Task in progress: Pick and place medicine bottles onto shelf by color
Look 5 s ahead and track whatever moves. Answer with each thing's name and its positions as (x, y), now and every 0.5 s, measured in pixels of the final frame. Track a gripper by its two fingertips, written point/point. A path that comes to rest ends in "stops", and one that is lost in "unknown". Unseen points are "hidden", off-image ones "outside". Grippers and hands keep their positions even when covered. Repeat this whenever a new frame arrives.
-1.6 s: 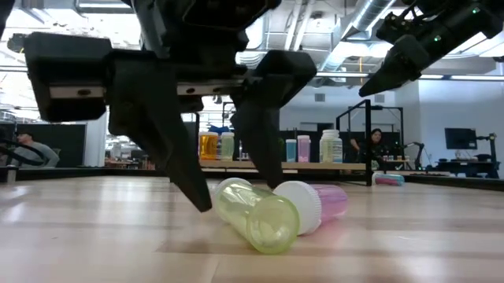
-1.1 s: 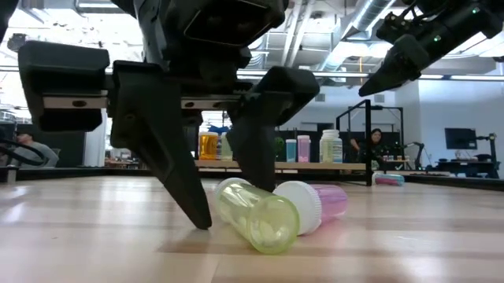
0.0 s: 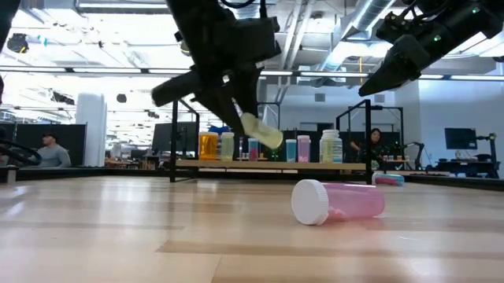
yellow pill bottle: (261, 130) (286, 106) (310, 82) (334, 58) (341, 46) (341, 42) (352, 46) (371, 56) (370, 64) (359, 63) (350, 57)
robot's left gripper: (253, 127)/(243, 134) (265, 101)/(259, 109) (296, 75)/(290, 84) (328, 51)/(321, 63) (335, 37)/(329, 49) (334, 37)/(328, 49) (334, 25)/(329, 47) (334, 60)/(341, 64) (339, 65)/(350, 49) (343, 57)/(354, 42) (345, 55)/(351, 46)
robot's right gripper: (359, 92)/(359, 95) (342, 66)/(351, 82) (343, 31)/(346, 61) (345, 32)/(344, 64) (334, 37)/(333, 67) (334, 41)/(334, 53) (336, 44)/(336, 56) (366, 56)/(364, 63) (374, 82)/(370, 86) (346, 68)/(343, 72) (347, 66)/(343, 70)

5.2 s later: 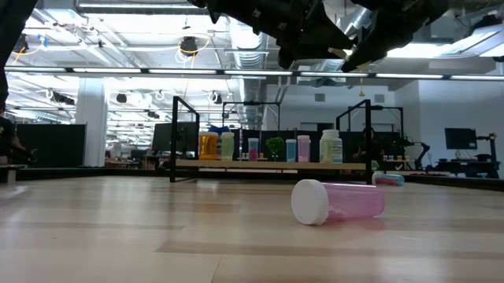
yellow pill bottle: (350, 57) (350, 57) (288, 100) (243, 124) (248, 131) (248, 137) (247, 143) (246, 148) stops
robot's left gripper: (346, 54)/(351, 47) (344, 56)/(349, 50) (283, 100)/(287, 97) (241, 122)/(244, 120) (246, 131)/(249, 130) (241, 139)/(244, 138) (240, 141)/(242, 141) (245, 148)/(246, 147) (244, 150)/(246, 150) (253, 133)/(256, 132) (259, 112)/(263, 111)
robot's right gripper: (349, 65)/(344, 70) (378, 60)/(366, 70) (398, 32)/(386, 47) (383, 37)/(373, 53) (394, 71)/(385, 86) (393, 83)/(385, 96) (375, 107)/(381, 113) (374, 124)/(381, 127) (377, 146)/(383, 146) (432, 167)/(414, 173) (404, 133)/(394, 141)

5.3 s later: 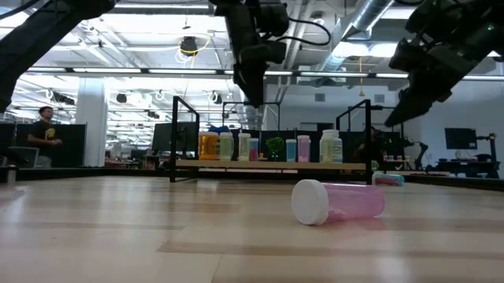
blue bottle with pink pills: (388, 180) (388, 180) (388, 180) (388, 180) (388, 180) (388, 180) (388, 180) (388, 180) (388, 180) (389, 180) (391, 164)
robot's left gripper: (256, 107)/(259, 104) (253, 102)/(253, 98) (242, 65)/(241, 57) (219, 45)/(222, 38) (211, 83)/(218, 75) (219, 77)/(225, 66) (216, 78)/(222, 68) (207, 85)/(212, 77) (207, 86)/(212, 78) (204, 87)/(210, 80) (202, 89)/(208, 81)
robot's right gripper: (390, 117)/(386, 126) (386, 124)/(382, 130) (364, 108)/(361, 116) (375, 76)/(379, 87) (389, 98)/(401, 101) (402, 134)/(416, 133) (397, 148)/(416, 149) (396, 167)/(414, 167) (386, 180)/(403, 180) (390, 186)/(403, 186) (401, 182)/(410, 181)

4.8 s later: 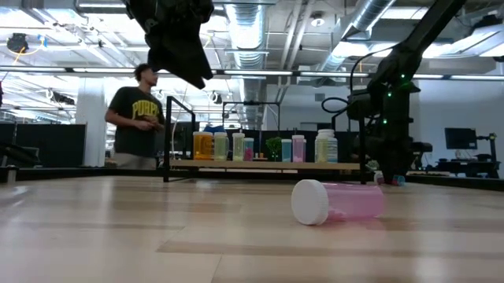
blue bottle with pink pills: (389, 179) (395, 142) (401, 105) hidden hidden hidden hidden hidden hidden hidden hidden
robot's left gripper: (203, 88)/(209, 80) (203, 90)/(209, 82) (235, 66)/(242, 58) outside outside outside outside outside outside (270, 22)/(269, 11) (262, 11)/outside
robot's right gripper: (394, 186)/(402, 186) (408, 162)/(418, 161) (389, 114)/(398, 116) (349, 25)/(354, 34) outside outside outside outside outside outside/(307, 3) outside/(276, 4)

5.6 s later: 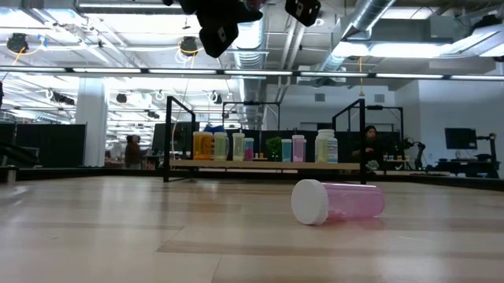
blue bottle with pink pills: (257, 2) (266, 5) (276, 9) (286, 13) (278, 66) (270, 120) (269, 146) stops
robot's left gripper: (260, 15)/(258, 3) (267, 5)/outside (267, 8)/outside (264, 35)/(263, 10) (217, 29)/outside (186, 42)/(186, 10) (178, 44)/(179, 14) (178, 44)/(179, 15) (178, 44)/(179, 14) (187, 38)/(188, 8) (193, 40)/(193, 14)
robot's right gripper: outside outside outside (284, 5)/(284, 19) (281, 87)/(286, 92) (265, 118)/(271, 121) (263, 145)/(270, 147) (262, 148)/(270, 149) (260, 139)/(271, 141) (300, 81)/(308, 90) (397, 51)/(398, 59)

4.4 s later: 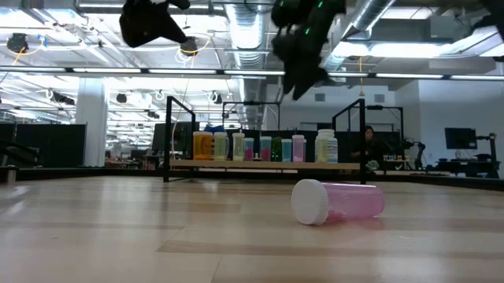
pink pill bottle: (337, 202) (337, 202) (337, 202) (332, 202) (324, 201) (317, 200) stops
robot's left gripper: (184, 40)/(186, 11) (192, 39)/(192, 14) (191, 39)/(188, 12) (165, 46)/(158, 17) (130, 23)/outside (119, 13)/outside (118, 13)/outside (112, 11)/outside (107, 12)/outside (106, 12)/outside (115, 15)/outside
robot's right gripper: (284, 95)/(293, 101) (372, 45)/(376, 56) outside/(478, 94) (379, 132)/(359, 134) (408, 177)/(364, 175) (393, 161)/(347, 158) (322, 145)/(304, 144) (277, 139)/(290, 150) (290, 141)/(302, 153) (364, 155)/(322, 143) (319, 158)/(285, 143)

